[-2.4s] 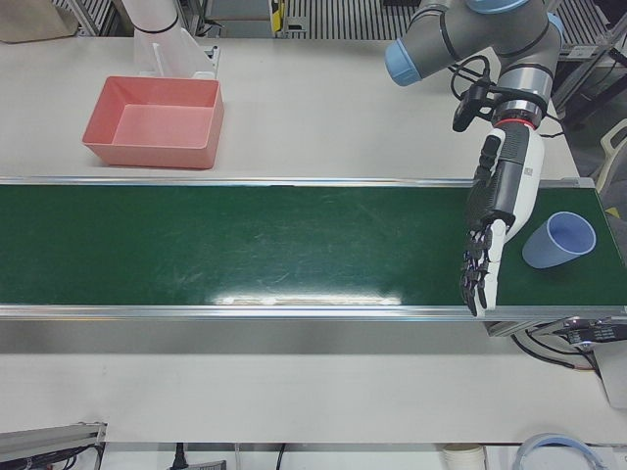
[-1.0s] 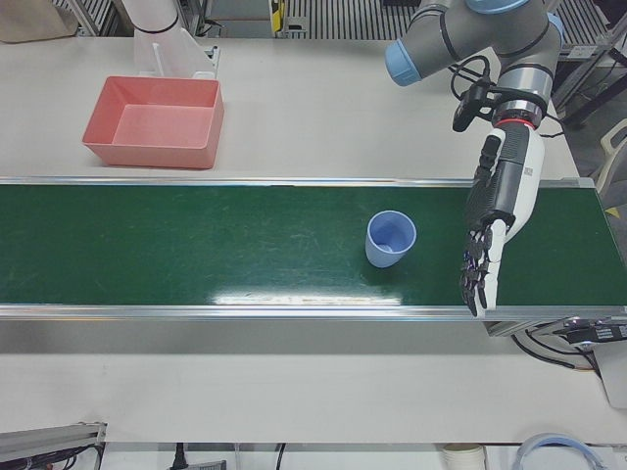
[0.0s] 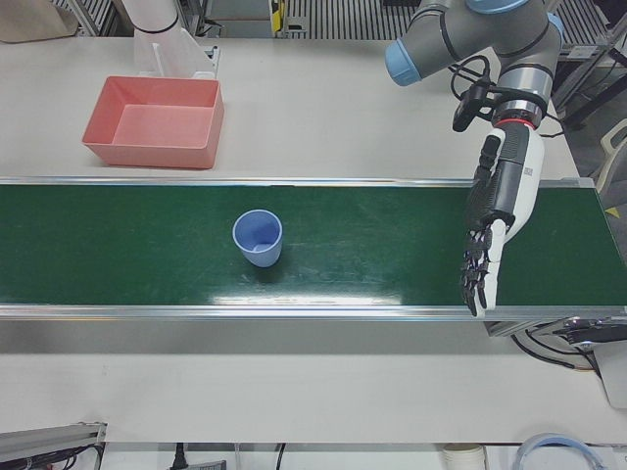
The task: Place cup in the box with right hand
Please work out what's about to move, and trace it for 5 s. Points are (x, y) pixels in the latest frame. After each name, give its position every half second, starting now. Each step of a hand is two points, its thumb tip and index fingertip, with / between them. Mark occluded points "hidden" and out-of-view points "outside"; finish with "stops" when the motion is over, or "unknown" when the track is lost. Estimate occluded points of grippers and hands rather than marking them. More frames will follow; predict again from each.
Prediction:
blue plastic cup: (258, 238) (197, 237) (136, 237) hidden hidden hidden hidden hidden hidden hidden hidden

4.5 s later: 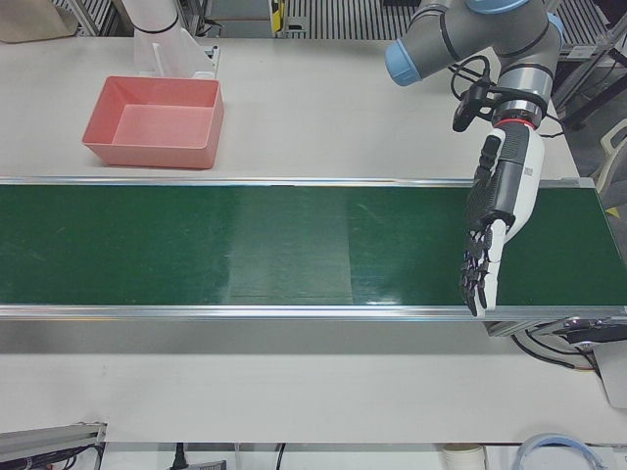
blue plastic cup: hidden hidden hidden hidden (72, 63) (113, 75) (138, 108) (144, 138) (132, 141) (125, 142) (125, 142)
left robot hand: outside outside outside outside (84, 37)/(98, 67) (114, 51)/(131, 81) (125, 47)/(144, 85) (107, 40)/(126, 81) (51, 44)/(60, 74) (21, 46)/(25, 70) outside

